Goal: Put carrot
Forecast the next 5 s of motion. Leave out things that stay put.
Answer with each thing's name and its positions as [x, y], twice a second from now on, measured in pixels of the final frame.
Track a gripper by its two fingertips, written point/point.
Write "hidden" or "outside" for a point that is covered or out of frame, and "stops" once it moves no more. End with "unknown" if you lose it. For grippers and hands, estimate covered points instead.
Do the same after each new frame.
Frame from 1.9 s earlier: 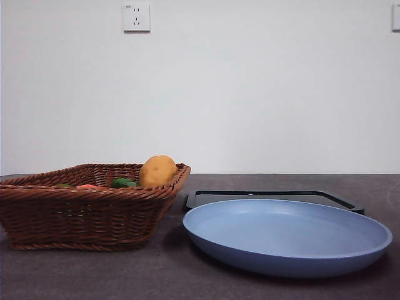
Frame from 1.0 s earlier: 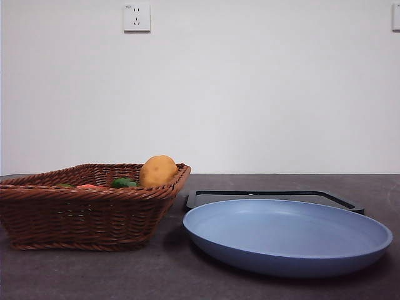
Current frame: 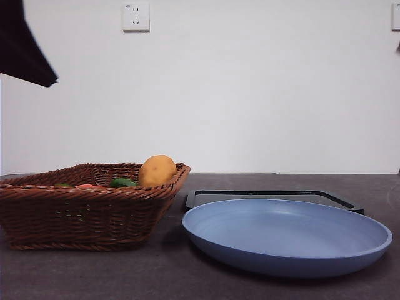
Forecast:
toy carrot with green leaves: [84, 195] [84, 195] [84, 195] [82, 194] [74, 192] [186, 143] [259, 132] [273, 161] [280, 148] [276, 167] [275, 185]
blue plate: [288, 237] [291, 236] [298, 214] [301, 183] [301, 184] [300, 183] [300, 183] [301, 178] [291, 161] [280, 177] [279, 193]
left gripper: [49, 86]/[57, 79] [50, 92]/[72, 74] [48, 119]/[87, 99] [63, 195]/[105, 189] [74, 196]/[99, 194] [189, 140]/[219, 143] [262, 127]/[297, 135] [251, 126]/[290, 124] outside outside outside
right gripper: outside outside [380, 219]/[387, 227] [379, 189]/[386, 198] [379, 189]/[386, 198] [378, 187]/[385, 197] [377, 186]/[384, 196] [378, 181]/[385, 191] [356, 160]/[362, 167] [334, 171]/[339, 177] [330, 145]/[339, 150]

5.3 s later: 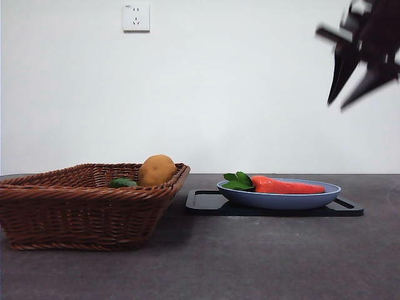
right gripper: [329, 104]/[342, 109] [336, 3]/[340, 5] outside [385, 20]/[388, 28] [385, 20]/[388, 28] [385, 20]/[388, 28] [385, 20]/[388, 28] [385, 20]/[388, 28] [385, 20]/[388, 28] [386, 20]/[389, 28] [391, 20]/[392, 28]

